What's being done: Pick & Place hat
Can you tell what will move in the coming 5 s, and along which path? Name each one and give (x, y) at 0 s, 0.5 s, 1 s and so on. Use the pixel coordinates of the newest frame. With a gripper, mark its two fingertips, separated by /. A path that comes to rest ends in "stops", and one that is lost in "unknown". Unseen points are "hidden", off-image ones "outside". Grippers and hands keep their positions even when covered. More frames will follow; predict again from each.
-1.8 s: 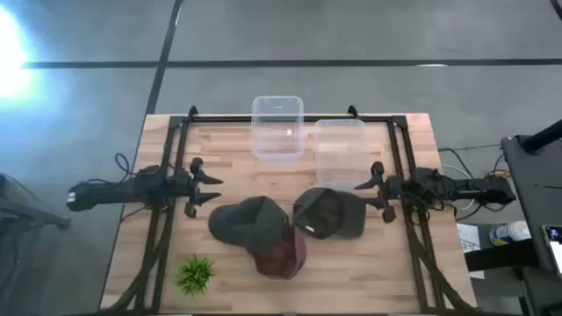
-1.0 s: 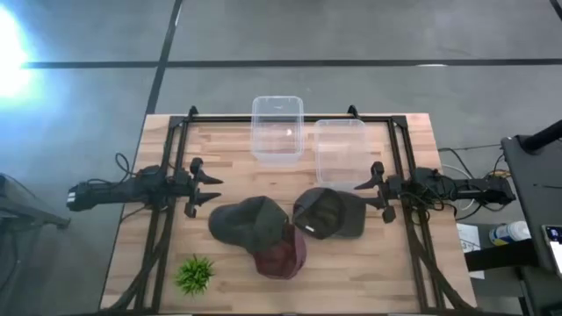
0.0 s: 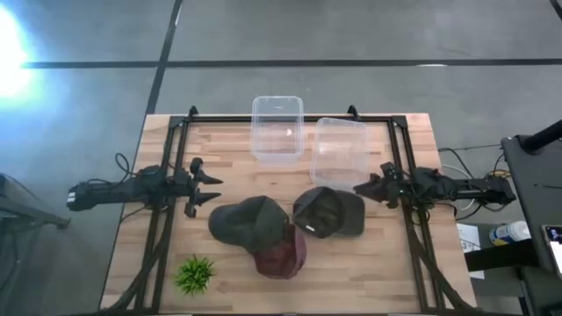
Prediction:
black cap with white tag: (328, 212) (328, 212) (328, 212) (329, 212) (329, 212) (329, 210) (319, 210) (336, 157) (345, 129) (336, 141) (332, 147)
robot's right gripper: (356, 191)/(353, 189) (360, 202)/(357, 202) (358, 219)/(359, 216) (361, 243)/(362, 236) (349, 245)/(350, 229) (339, 232)/(343, 221) (338, 238)/(338, 238) (349, 161)/(349, 161) (338, 144)/(338, 144) (330, 157)/(336, 155) (325, 147)/(334, 140)

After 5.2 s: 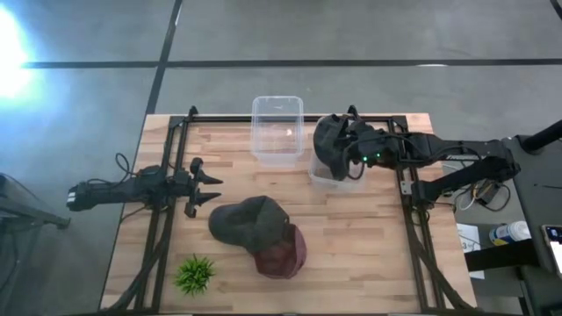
dark grey cap: (249, 224) (249, 224) (249, 224) (249, 224) (254, 223) (258, 222) (261, 223) (263, 223) (273, 198) (290, 138) (305, 113)
robot's left gripper: (223, 184)/(222, 194) (223, 184)/(222, 194) (218, 177)/(214, 182) (222, 179)/(219, 176) (220, 203)/(224, 203) (213, 212)/(219, 211) (224, 214)/(229, 213) (235, 211)/(237, 210) (243, 191)/(243, 191) (247, 132)/(247, 132) (252, 118)/(252, 118)
robot's right gripper: (324, 150)/(332, 143) (302, 201)/(308, 193) (272, 223)/(279, 216) (271, 230)/(279, 224) (273, 233)/(282, 227) (287, 235)/(296, 229) (280, 233)/(288, 228) (275, 232)/(283, 227) (302, 205)/(310, 197) (318, 188)/(325, 182) (299, 166)/(305, 157)

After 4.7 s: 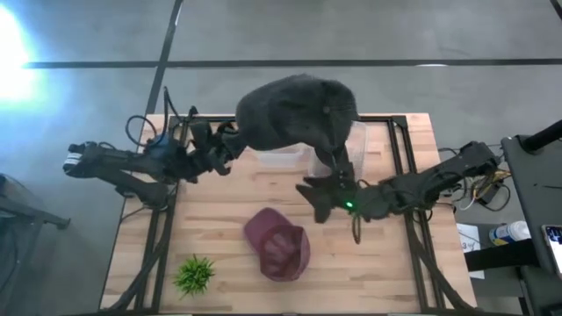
dark grey cap: (297, 112) (310, 114) (324, 116) (336, 120) (368, 124) (371, 134) (357, 142) (351, 145) (351, 145) (349, 147) (347, 149)
maroon cap: (278, 245) (278, 245) (278, 245) (278, 245) (278, 245) (278, 245) (278, 245) (278, 245) (278, 245) (278, 245) (275, 224)
robot's left gripper: (255, 125)/(255, 125) (254, 113)/(254, 113) (279, 125)/(279, 125) (295, 138)/(294, 141) (287, 179)/(291, 188) (269, 203)/(275, 210) (257, 218)/(263, 225) (249, 243)/(249, 253) (250, 236)/(246, 248) (253, 234)/(249, 243) (256, 232)/(254, 235)
robot's right gripper: (298, 183)/(305, 176) (303, 156)/(308, 145) (304, 151)/(308, 139) (309, 142)/(310, 140) (348, 138)/(348, 138) (351, 146)/(351, 146) (343, 162)/(348, 160) (334, 159)/(345, 153) (335, 160)/(346, 154) (331, 172)/(341, 166) (330, 171)/(339, 164)

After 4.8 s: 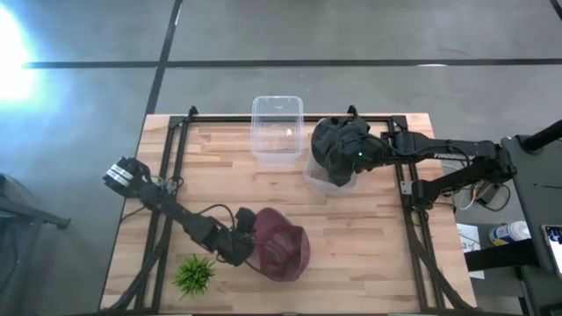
maroon cap: (278, 245) (272, 192) (267, 139) (272, 97) (284, 108) (283, 117) (283, 124) stops
robot's left gripper: (257, 231)/(253, 239) (251, 228)/(251, 229) (246, 183)/(247, 183) (270, 124)/(270, 124) (280, 139)/(280, 139) (278, 144)/(279, 144) (276, 139)/(277, 140) (271, 134)/(277, 138) (262, 121)/(268, 125) (257, 134)/(264, 139) (258, 141)/(264, 146)
robot's right gripper: (330, 171)/(339, 164) (332, 174)/(339, 165) (358, 196)/(357, 182) (361, 198)/(359, 188) (370, 196)/(366, 185) (364, 201)/(361, 190) (369, 203)/(365, 193) (382, 194)/(375, 183) (361, 200)/(359, 190) (357, 174)/(359, 166) (356, 173)/(359, 166)

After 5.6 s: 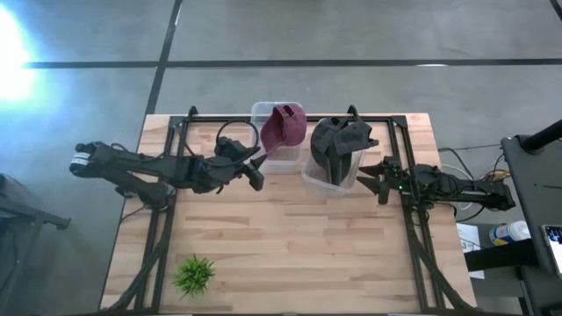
robot's left gripper: (259, 147)/(265, 153) (259, 148)/(266, 154) (259, 148)/(266, 154) (259, 148)/(266, 154) (256, 155)/(262, 160) (268, 189)/(267, 199) (261, 186)/(260, 196) (231, 154)/(232, 161) (224, 171)/(224, 179) (222, 177)/(222, 184) (222, 183)/(222, 191)
robot's right gripper: (356, 178)/(358, 170) (356, 178)/(358, 170) (356, 179)/(358, 170) (357, 199)/(354, 185) (352, 201)/(349, 188) stops

